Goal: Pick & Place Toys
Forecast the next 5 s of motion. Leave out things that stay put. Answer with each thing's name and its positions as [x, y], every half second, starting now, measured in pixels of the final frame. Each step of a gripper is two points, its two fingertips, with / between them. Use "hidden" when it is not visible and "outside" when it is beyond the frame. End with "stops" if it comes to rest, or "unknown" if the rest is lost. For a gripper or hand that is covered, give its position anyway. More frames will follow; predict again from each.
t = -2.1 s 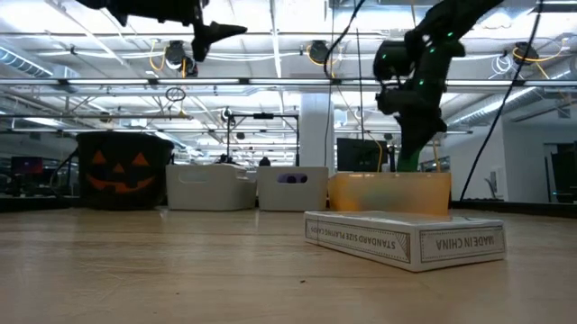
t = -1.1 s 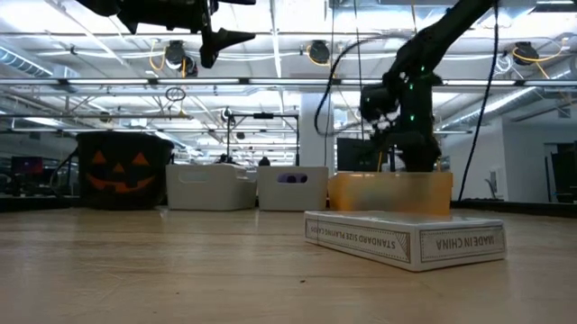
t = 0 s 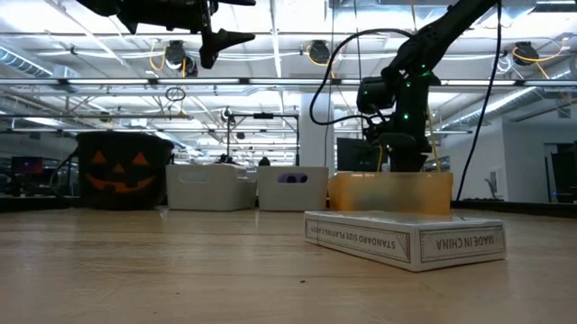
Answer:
robot's left gripper: [256, 37]/[255, 3] [256, 35]/[255, 1] outside outside outside outside outside outside outside outside outside
robot's right gripper: [404, 189]/[410, 188] [382, 139]/[392, 143] [370, 39]/[375, 60] outside outside outside [345, 93]/[368, 109] [282, 37]/[312, 72] outside/[256, 38] outside outside

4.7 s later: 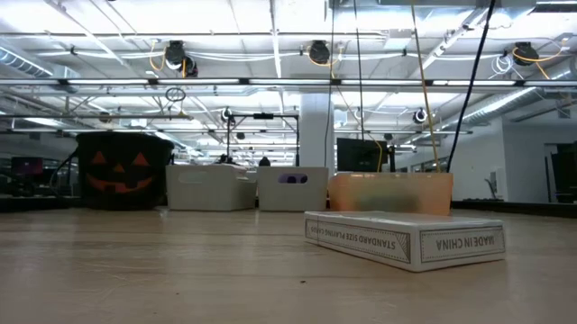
white playing card box: [404, 239] [404, 239] [404, 239] [404, 239] [404, 239] [404, 239] [397, 244] [382, 250] [377, 250] [396, 246] [436, 236]
robot's right gripper: outside outside [310, 128]/[372, 152] [314, 143]/[367, 159] [331, 147]/[370, 158] [333, 148]/[369, 158] [362, 178]/[427, 180] [320, 199]/[414, 219] [282, 169]/[389, 203] [286, 192]/[386, 214] [362, 211]/[434, 206]

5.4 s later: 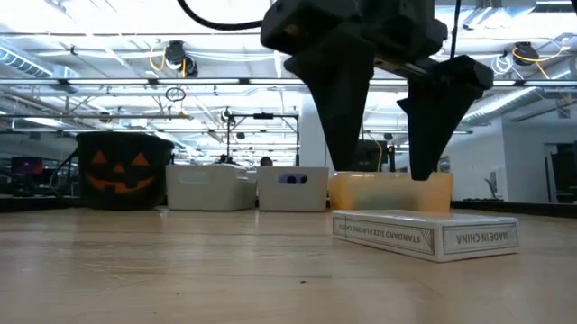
white playing card box: [426, 235] [426, 235] [425, 235] [423, 236] [435, 235] [440, 235] [400, 171] [345, 117] [290, 62] [268, 44] [268, 49]
robot's left gripper: outside outside outside outside outside outside outside outside outside [208, 18]/outside [242, 60]/[256, 12]
robot's right gripper: [349, 171]/[421, 177] [365, 180]/[431, 178] [367, 213]/[441, 211] [366, 222]/[442, 221] [381, 246]/[457, 243] [388, 248]/[453, 244] [358, 177]/[419, 189] [312, 98]/[366, 129] [250, 25]/[290, 71] [242, 25]/[274, 70] [245, 28]/[273, 70]

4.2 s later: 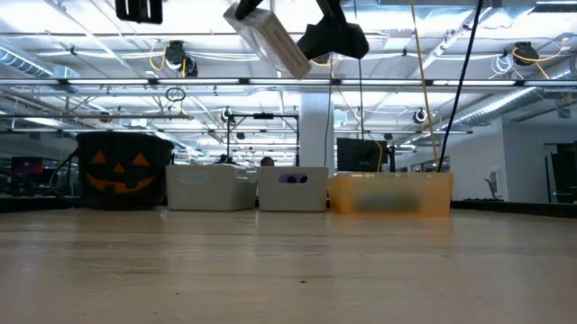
white playing card box: [268, 40] [268, 46] [268, 52] [270, 57] [273, 63] [275, 67] [277, 64] [279, 64] [281, 69] [283, 15] [247, 51]
robot's left gripper: outside [220, 49]/[233, 0] [247, 59]/[260, 10] [249, 78]/[265, 30] [254, 82]/[267, 48] [259, 68]/[264, 52] [259, 66]/[263, 50] [260, 69]/[265, 54] [263, 74]/[267, 60] [272, 21]/[272, 9] [241, 43]/[246, 35]
robot's right gripper: [242, 21]/[279, 68] [243, 26]/[273, 69] [248, 34]/[276, 74] [256, 50]/[280, 85] [260, 56]/[281, 88] [261, 60]/[282, 90] [259, 56]/[282, 91] [267, 48]/[288, 85] [300, 35]/[317, 65] [320, 12]/[336, 35] [339, 19]/[352, 44]

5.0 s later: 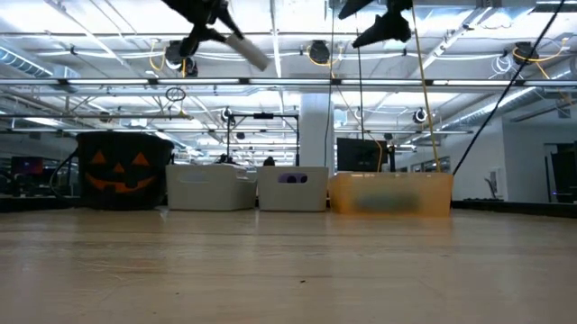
white playing card box: [247, 51] [231, 87] [215, 122] [207, 151] [215, 162] [212, 174] [213, 182] [215, 187] hidden hidden hidden
robot's left gripper: [241, 43]/[246, 35] [222, 87]/[228, 82] [199, 121]/[206, 118] [204, 142]/[211, 140] [216, 153]/[223, 151] [214, 158]/[221, 157] [217, 168]/[224, 167] [220, 167]/[229, 165] [228, 151]/[245, 143] [251, 22]/outside outside
robot's right gripper: [339, 19]/[352, 44] [362, 34]/[372, 70] [364, 49]/[376, 83] [363, 53]/[377, 86] [364, 54]/[378, 87] [364, 54]/[378, 87] [364, 54]/[378, 87] [363, 54]/[378, 87] [363, 54]/[378, 87] [364, 35]/[375, 68] outside/[409, 18]

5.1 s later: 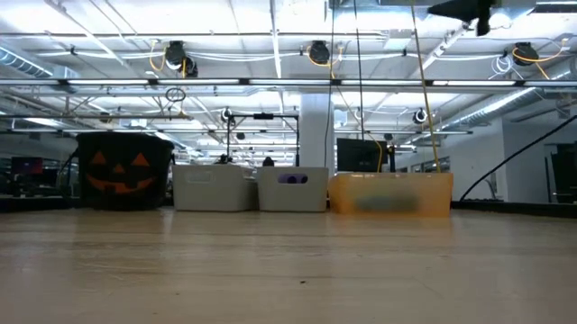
robot's left gripper: outside outside [171, 27]/[175, 2] [176, 47]/[183, 24] [183, 62]/[190, 41] [177, 91]/[184, 71] [171, 112]/[183, 97] [171, 120]/[183, 106] [171, 120]/[183, 106] [160, 77]/[165, 56] [156, 64]/[158, 40]
robot's right gripper: outside/[421, 13] [443, 16]/[445, 23] [428, 73]/[428, 73] [427, 102]/[427, 102] [426, 92]/[427, 96] [427, 88]/[429, 99] [425, 109]/[430, 121] [425, 110]/[430, 120] [425, 109]/[430, 120] [430, 94]/[433, 106] [436, 78]/[439, 92]

